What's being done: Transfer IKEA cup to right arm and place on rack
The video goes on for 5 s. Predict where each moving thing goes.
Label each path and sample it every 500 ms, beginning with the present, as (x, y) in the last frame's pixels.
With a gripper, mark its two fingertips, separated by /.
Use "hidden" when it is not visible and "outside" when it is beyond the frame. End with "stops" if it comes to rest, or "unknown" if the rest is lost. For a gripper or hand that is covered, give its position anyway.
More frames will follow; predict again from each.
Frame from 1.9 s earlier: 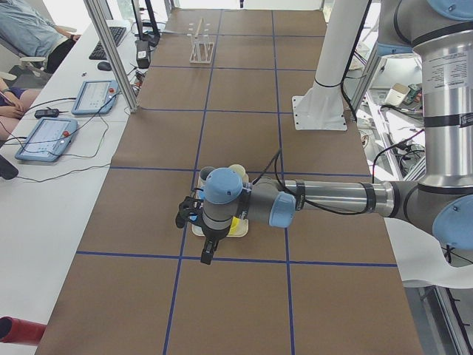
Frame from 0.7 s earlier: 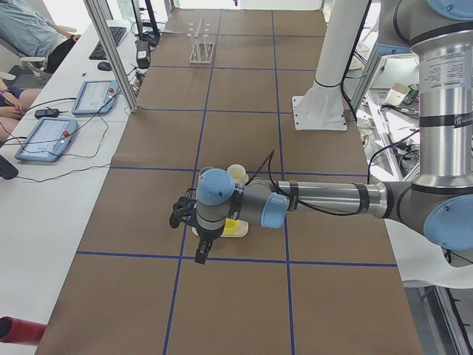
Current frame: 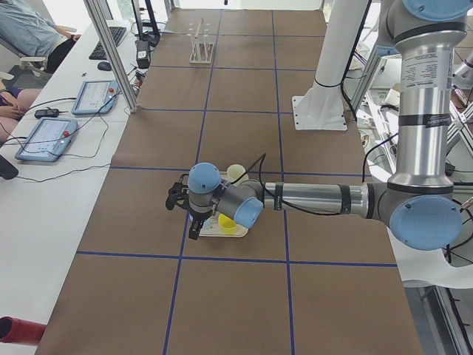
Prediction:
light blue cup: (206, 221) (206, 221) (206, 221) (206, 221) (206, 221) (196, 222) (178, 222) (166, 206) (162, 170) (157, 135) (169, 102)
robot's left gripper: (196, 235)/(204, 212) (199, 236)/(205, 214) (196, 235)/(202, 215) (199, 232)/(203, 216) (203, 227)/(205, 221) (195, 233)/(195, 232) (178, 236)/(178, 235) (152, 212)/(152, 212) (147, 178)/(147, 177) (159, 145)/(159, 145) (175, 111)/(174, 110)
robot's right gripper: (226, 5)/(222, 0) (222, 6)/(219, 2) (221, 7)/(219, 3) (221, 7)/(218, 3) (221, 7)/(218, 3) (220, 7)/(218, 3) (219, 7)/(217, 3) (213, 6)/(212, 2) (205, 16)/(205, 11) (196, 31)/(199, 28) (191, 37)/(197, 41)

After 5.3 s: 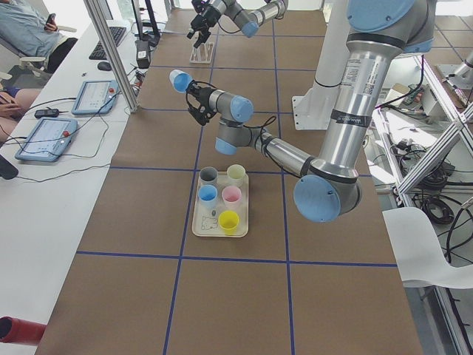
light blue cup: (180, 80) (186, 69) (192, 58) (194, 55) (196, 53) (199, 51) (199, 51) (198, 50) (196, 46) (193, 35) (191, 25)
robot's left gripper: (187, 91)/(186, 91) (198, 71)/(197, 71) (200, 67)/(199, 66) (201, 62)/(200, 62) (203, 61)/(203, 61) (206, 59)/(205, 59) (207, 58)/(206, 58) (211, 58)/(206, 54) (216, 62)/(204, 49) (218, 73)/(209, 56) (214, 92)/(207, 72)
robot's right gripper: (188, 39)/(194, 47) (191, 40)/(196, 54) (195, 41)/(200, 57) (194, 42)/(199, 57) (193, 41)/(198, 57) (193, 41)/(198, 57) (193, 42)/(198, 57) (192, 44)/(196, 56) (187, 38)/(191, 50) (176, 24)/(181, 34) (184, 21)/(186, 24)

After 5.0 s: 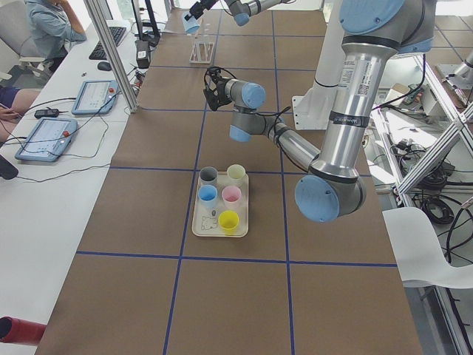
light blue cup: (191, 24) (198, 16) (205, 9) (210, 6) (209, 11) (208, 16) (207, 19) (208, 20) stops
robot's left gripper: (215, 93)/(207, 73) (219, 105)/(212, 85) (223, 124)/(218, 103) (226, 138)/(223, 116) stops
robot's right gripper: (185, 20)/(187, 23) (196, 4)/(197, 3) (205, 1)/outside (207, 8)/(207, 1) (207, 15)/(207, 8) (204, 18)/(204, 11) (204, 20)/(204, 13) (205, 24)/(205, 17) stops

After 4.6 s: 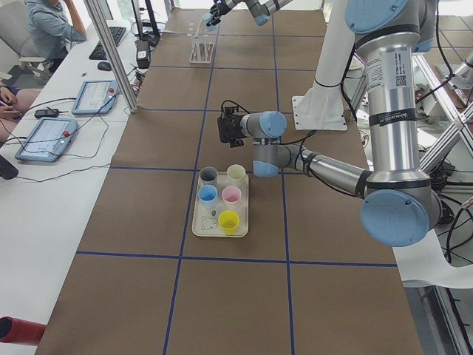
robot's left gripper: (225, 138)/(222, 116) (225, 138)/(222, 116) (225, 138)/(222, 116) (225, 137)/(222, 115) (225, 140)/(222, 118) (220, 168)/(220, 145) (219, 189)/(222, 168) (208, 192)/(214, 173) (203, 201)/(210, 183) (198, 205)/(205, 188) (198, 206)/(203, 193)
robot's right gripper: (207, 25)/(206, 17) (207, 24)/(206, 17) (207, 24)/(207, 16) (208, 24)/(207, 14) (207, 21)/(206, 12) (209, 17)/(207, 11) (209, 18)/(207, 16) (199, 16)/(199, 16) (194, 16)/(195, 18) stops

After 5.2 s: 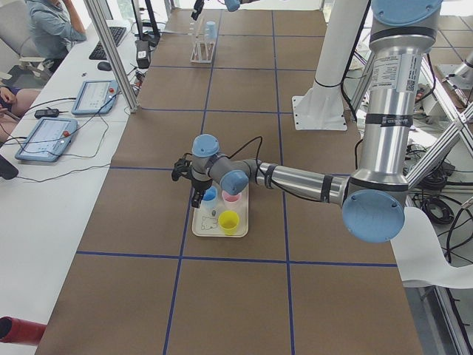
blue cup: (208, 197) (208, 197) (208, 197) (208, 197) (202, 193) (195, 183) (187, 156) (179, 130) (176, 105) (186, 81) (192, 70)
robot's left gripper: (197, 207)/(203, 194) (198, 206)/(204, 194) (203, 205)/(208, 193) (204, 207)/(208, 197) (206, 200)/(207, 199) (189, 193)/(189, 192) (164, 171)/(164, 171) (169, 135)/(169, 135) (182, 111)/(182, 111) (193, 88)/(193, 87) (204, 70)/(204, 70)
robot's right gripper: (192, 18)/(194, 20) (192, 19)/(194, 21) (192, 19)/(193, 21) (191, 19)/(193, 21) (191, 19)/(193, 21) (192, 19)/(193, 21) (194, 25)/(195, 27) (191, 31)/(193, 34) (189, 38)/(193, 45) (193, 42)/(198, 52) (197, 42)/(202, 55)

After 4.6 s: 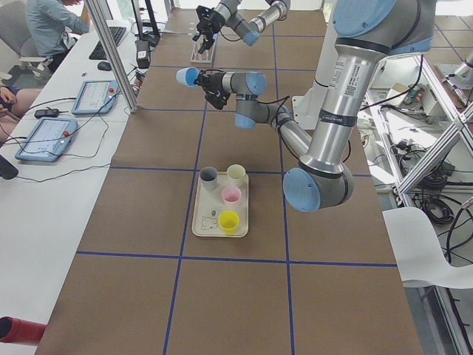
blue cup: (188, 77) (193, 69) (198, 61) (203, 53) (206, 53) (208, 53) (209, 52) (210, 52) (210, 52) (208, 49) (189, 35)
robot's left gripper: (195, 84)/(195, 83) (205, 68)/(205, 68) (207, 63)/(206, 62) (211, 57)/(211, 56) (214, 55)/(214, 55) (215, 55)/(215, 55) (216, 56)/(216, 56) (217, 56)/(216, 56) (221, 57)/(216, 53) (226, 59)/(215, 51) (226, 60)/(215, 51)
robot's right gripper: (194, 41)/(199, 53) (197, 42)/(202, 55) (199, 40)/(204, 55) (200, 41)/(205, 56) (202, 43)/(207, 58) (202, 44)/(207, 58) (202, 45)/(207, 58) (202, 45)/(206, 58) (201, 46)/(204, 57) (199, 44)/(203, 55) (180, 27)/(185, 38)

